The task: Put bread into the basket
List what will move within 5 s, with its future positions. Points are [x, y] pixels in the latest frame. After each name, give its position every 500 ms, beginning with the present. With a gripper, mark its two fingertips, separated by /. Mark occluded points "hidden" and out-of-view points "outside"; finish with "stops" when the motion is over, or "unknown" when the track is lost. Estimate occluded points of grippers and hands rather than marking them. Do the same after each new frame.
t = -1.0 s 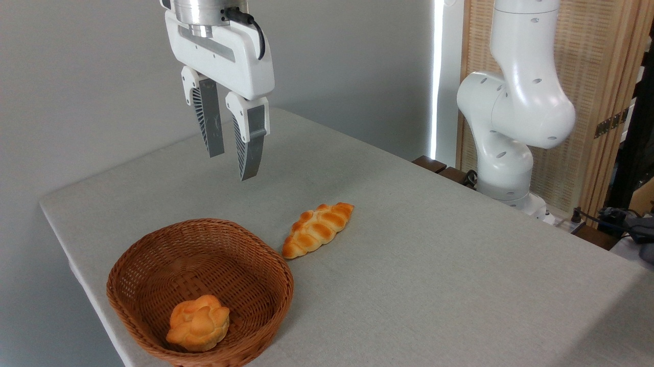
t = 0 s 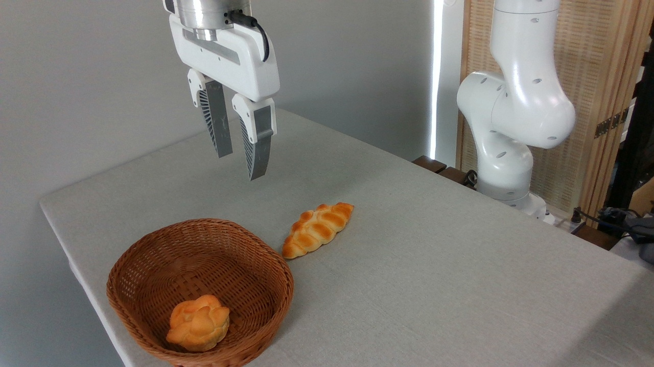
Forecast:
long braided bread: [318, 229] [318, 229] [318, 229] [318, 229] [318, 229] [318, 229] [318, 229] [318, 229] [316, 229] [315, 228] [277, 221]
robot gripper: [225, 156]/[257, 178] [226, 157]/[259, 179] [241, 163]/[275, 185] [281, 184]/[316, 204] [299, 208]/[331, 228] [300, 211]/[329, 233] [298, 214]/[326, 235] [297, 217]/[322, 237] [298, 220]/[318, 235] [300, 223]/[314, 234] [264, 213]/[277, 225]

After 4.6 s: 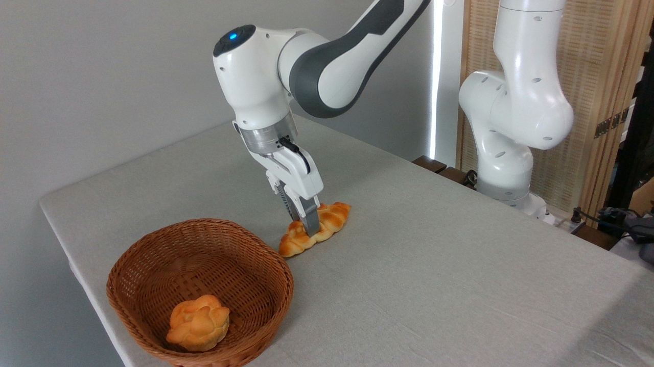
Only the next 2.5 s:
long braided bread: [315, 228] [267, 219] [219, 209] [173, 223] [167, 245] [165, 275]
robot gripper: [300, 223]/[314, 233] [255, 211]/[267, 223] [209, 199]/[221, 212] [165, 212]/[177, 227] [159, 225]/[174, 244] [155, 220]/[177, 250]

